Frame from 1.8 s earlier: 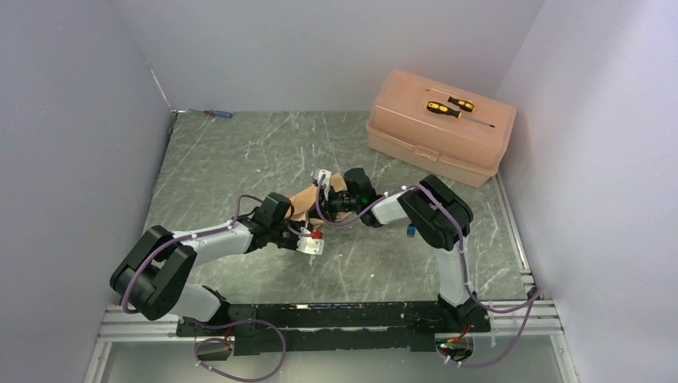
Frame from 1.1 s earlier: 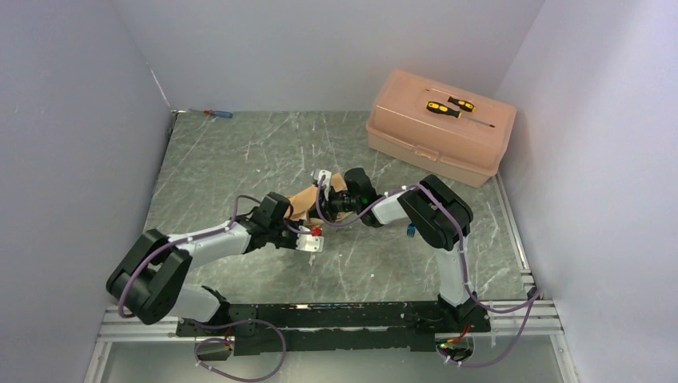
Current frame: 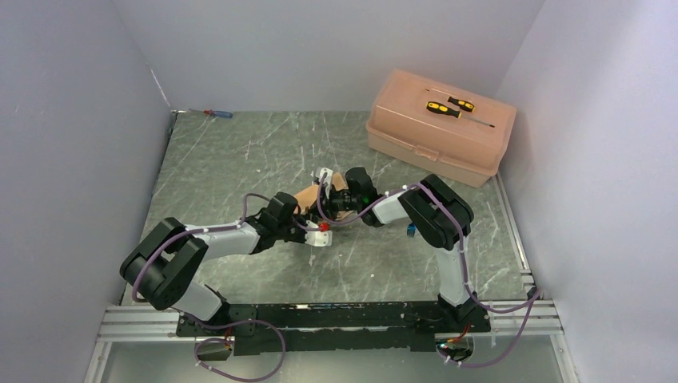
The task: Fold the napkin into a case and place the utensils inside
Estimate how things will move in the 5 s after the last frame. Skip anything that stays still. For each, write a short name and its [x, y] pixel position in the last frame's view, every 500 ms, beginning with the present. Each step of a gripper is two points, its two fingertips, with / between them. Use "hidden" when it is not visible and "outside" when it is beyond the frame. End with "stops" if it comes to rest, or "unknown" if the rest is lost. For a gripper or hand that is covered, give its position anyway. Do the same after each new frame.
robot's left gripper: [308, 221]/[308, 229] [305, 227]/[305, 227] [300, 235]/[300, 235] [299, 235]/[299, 235] [298, 232]/[298, 232] [296, 229]/[297, 234] [286, 238]/[287, 250] [292, 227]/[292, 236] [293, 222]/[293, 231] [292, 230]/[292, 230] [290, 229]/[290, 229]
robot's right gripper: [307, 213]/[307, 212] [307, 213]/[307, 213] [308, 216]/[308, 216] [304, 232]/[305, 227] [305, 238]/[306, 228] [302, 230]/[302, 228] [302, 228]/[302, 228] [303, 229]/[303, 228] [303, 229]/[303, 228] [303, 230]/[303, 229] [301, 234]/[302, 226]

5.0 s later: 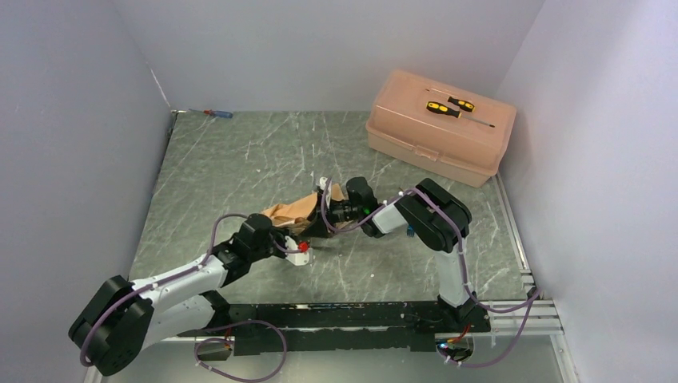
robot's left gripper: [290, 230]/[290, 230] [287, 235]/[287, 235] [287, 236]/[287, 236] [286, 236]/[286, 236] [286, 234]/[286, 234] [285, 234]/[285, 234] [284, 235]/[284, 235] [283, 234]/[283, 234] [282, 233]/[282, 234] [268, 216]/[277, 233] [257, 207]/[269, 216]
robot's right gripper: [301, 234]/[302, 225] [300, 233]/[301, 222] [296, 237]/[296, 225] [295, 234]/[295, 229] [296, 224]/[296, 223] [291, 228]/[291, 228] [290, 237]/[290, 230] [289, 244]/[289, 232] [286, 235]/[286, 233] [288, 238]/[289, 237] [288, 242]/[288, 241]

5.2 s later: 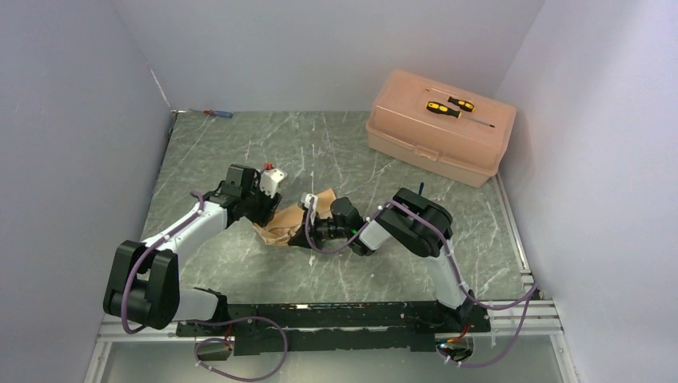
robot's left gripper: [262, 209]/[273, 217] [259, 224]/[266, 230] [263, 228]/[263, 228] [266, 223]/[266, 223] [267, 226]/[267, 226] [267, 226]/[269, 228] [268, 220]/[271, 223] [270, 215]/[274, 221] [274, 231]/[276, 236] [272, 224]/[274, 228] [272, 224]/[274, 228]

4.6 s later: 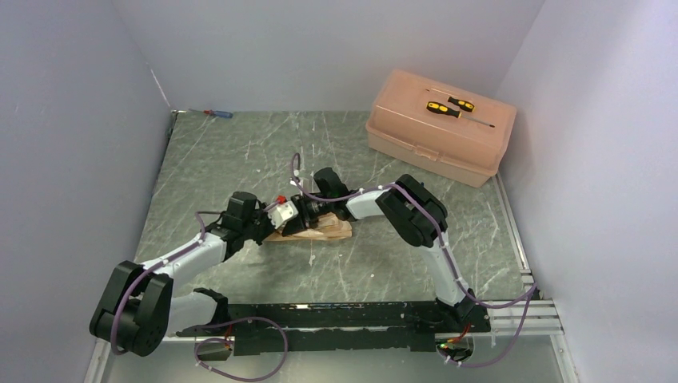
robot's left gripper: [272, 224]/[274, 227] [272, 225]/[274, 228] [272, 225]/[273, 227] [273, 224]/[274, 225] [269, 218]/[272, 222] [263, 217]/[271, 225] [267, 219]/[267, 219] [268, 218]/[268, 218] [273, 213]/[273, 213] [272, 220]/[272, 220] [274, 225]/[274, 225]

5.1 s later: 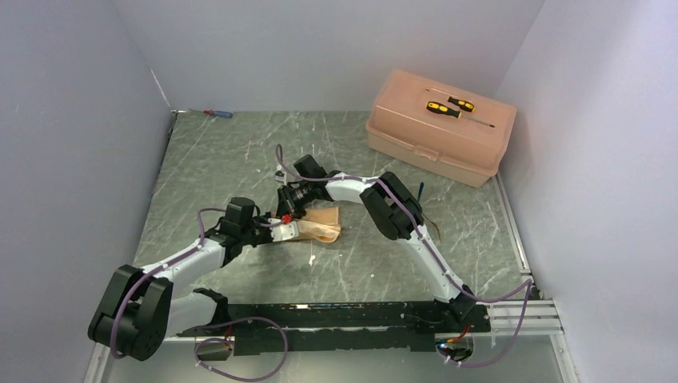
robot's left gripper: [274, 227]/[274, 227] [274, 229]/[274, 229] [275, 230]/[275, 230] [274, 230]/[274, 230] [274, 230]/[274, 230] [274, 230]/[274, 230] [273, 226]/[273, 226] [274, 223]/[274, 226] [289, 226]/[289, 232] [296, 231]/[296, 232] [297, 227]/[297, 228]
robot's right gripper: [274, 228]/[275, 228] [278, 211]/[283, 214] [320, 208]/[332, 196] [322, 239]/[331, 216] [323, 250]/[329, 224] [321, 227]/[322, 223] stops

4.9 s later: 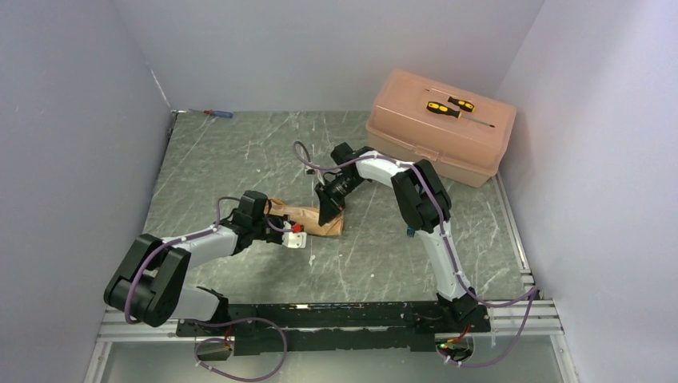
robot's left gripper: [296, 227]/[296, 228] [296, 222]/[296, 222] [290, 218]/[290, 218] [288, 221]/[288, 221] [289, 221]/[289, 221] [289, 221]/[289, 221] [287, 220]/[287, 220] [286, 219]/[286, 219] [279, 188]/[283, 195] [262, 200]/[268, 208] [257, 192]/[264, 201]
robot's right gripper: [320, 224]/[320, 223] [319, 222]/[319, 221] [319, 223]/[320, 221] [323, 207]/[324, 203] [319, 228]/[319, 228] [324, 226]/[324, 225] [297, 216]/[298, 216] [288, 225]/[288, 225] stops

